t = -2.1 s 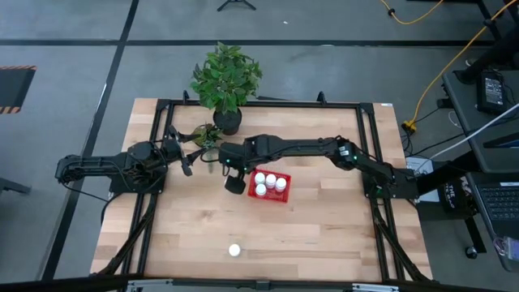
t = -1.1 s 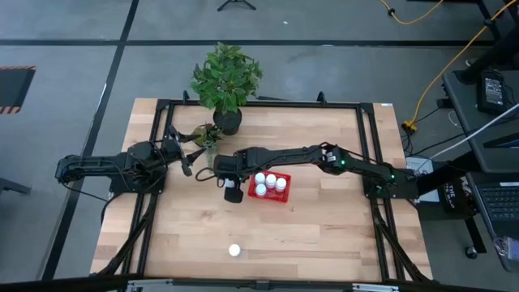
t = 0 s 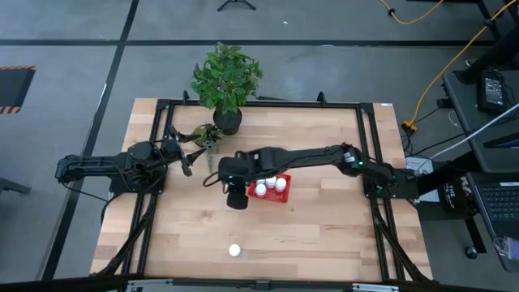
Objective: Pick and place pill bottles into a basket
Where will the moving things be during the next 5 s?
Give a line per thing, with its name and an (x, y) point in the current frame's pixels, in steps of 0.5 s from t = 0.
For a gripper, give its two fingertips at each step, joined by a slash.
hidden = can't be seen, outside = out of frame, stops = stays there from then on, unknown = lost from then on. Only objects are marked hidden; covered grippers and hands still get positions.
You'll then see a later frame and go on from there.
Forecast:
robot's right gripper: (228, 189)/(229, 181) (268, 187)/(269, 178) (266, 201)/(267, 192) (271, 197)/(274, 189) (268, 196)/(270, 188) (264, 194)/(267, 186) (265, 197)/(267, 190) (265, 200)/(267, 193) (259, 207)/(264, 194) (253, 219)/(255, 202) (246, 259)/(241, 238)

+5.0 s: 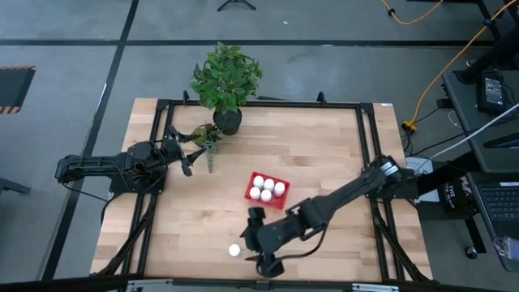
robot's right gripper: (246, 259)/(241, 238) (241, 255)/(238, 232) (233, 265)/(229, 243) (234, 264)/(229, 242) (233, 260)/(231, 246) (231, 249)/(231, 238) (271, 208)/(273, 198) (276, 210)/(278, 200) (274, 206)/(275, 197) (273, 206)/(274, 196) (270, 209)/(271, 200)

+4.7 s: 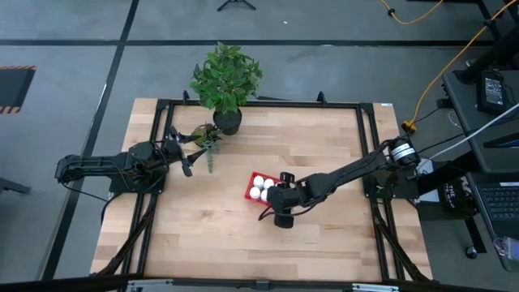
robot's right gripper: (272, 206)/(273, 197) (269, 210)/(271, 200) (262, 214)/(264, 202) (260, 208)/(262, 196) (286, 133)/(290, 119) (326, 144)/(326, 133) (323, 169)/(324, 160) (325, 177)/(324, 168) (323, 168)/(323, 160) stops

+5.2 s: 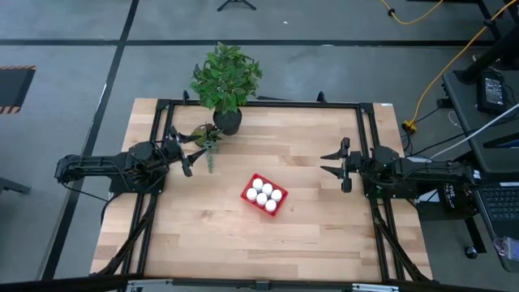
robot's left gripper: (201, 137)/(206, 149) (204, 147)/(207, 160) (203, 157)/(204, 170) stops

